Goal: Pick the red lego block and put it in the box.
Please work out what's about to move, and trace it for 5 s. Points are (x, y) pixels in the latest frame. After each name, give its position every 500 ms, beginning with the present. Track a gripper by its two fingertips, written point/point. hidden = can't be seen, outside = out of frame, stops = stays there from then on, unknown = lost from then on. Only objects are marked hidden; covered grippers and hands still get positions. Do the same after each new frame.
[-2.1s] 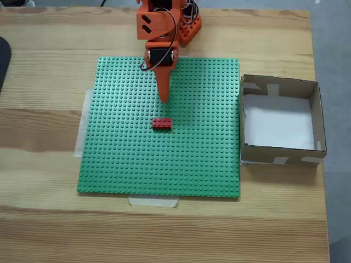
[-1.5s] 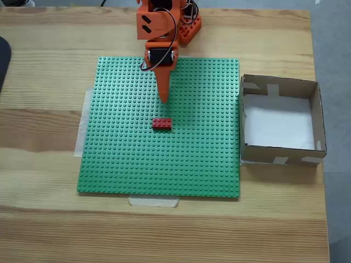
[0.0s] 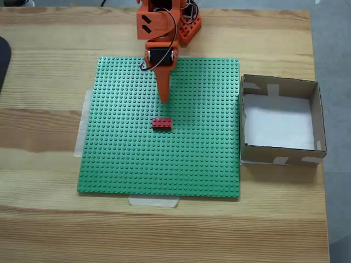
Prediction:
orange robot gripper: (164, 102)/(164, 100) (164, 102)/(164, 100) (164, 102)/(164, 100) (163, 102)/(163, 100) (162, 99)/(162, 97) (155, 97)/(155, 95) (151, 98)/(151, 96) (150, 102)/(151, 99) (151, 116)/(153, 104) (152, 130)/(155, 110) (153, 133)/(156, 113)

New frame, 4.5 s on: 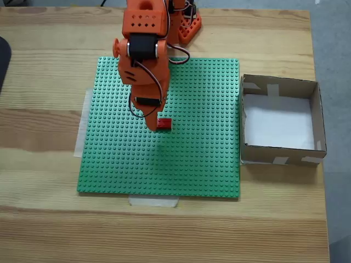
red lego block: (162, 124) (162, 124) (162, 124) (162, 124) (162, 124) (162, 124) (162, 124) (161, 123) (161, 122) (165, 121) (196, 116)
orange robot gripper: (152, 130)/(155, 110) (153, 133)/(156, 113) (154, 133)/(156, 113) (157, 132)/(159, 115) (160, 132)/(161, 117) (160, 131)/(161, 119) (160, 130)/(161, 120) (160, 130)/(160, 119) (159, 129)/(160, 119) (163, 128)/(163, 118) (195, 122)/(193, 112)

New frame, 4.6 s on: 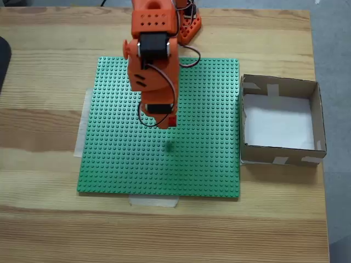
red lego block: (166, 121) (203, 115) (239, 105) (265, 100) (271, 108) (276, 112) (279, 113) (282, 121) (285, 132) (289, 144) (289, 144)
orange robot gripper: (164, 128)/(165, 117) (203, 121)/(201, 111) (243, 110)/(237, 101) (271, 104)/(263, 96) (278, 113)/(270, 104) (283, 117)/(274, 108) (286, 118)/(277, 109) (281, 115)/(273, 107) (272, 110)/(265, 103) (264, 105)/(256, 99) (219, 89)/(216, 86)

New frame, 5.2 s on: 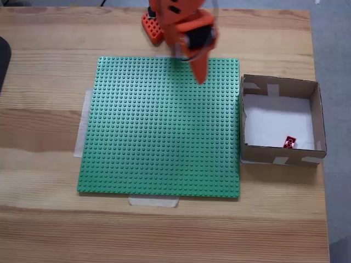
orange robot gripper: (201, 83)/(200, 82) (185, 86)/(185, 85) (170, 89)/(169, 88) (157, 92)/(157, 91) (159, 97)/(159, 96) (160, 100)/(160, 98) stops

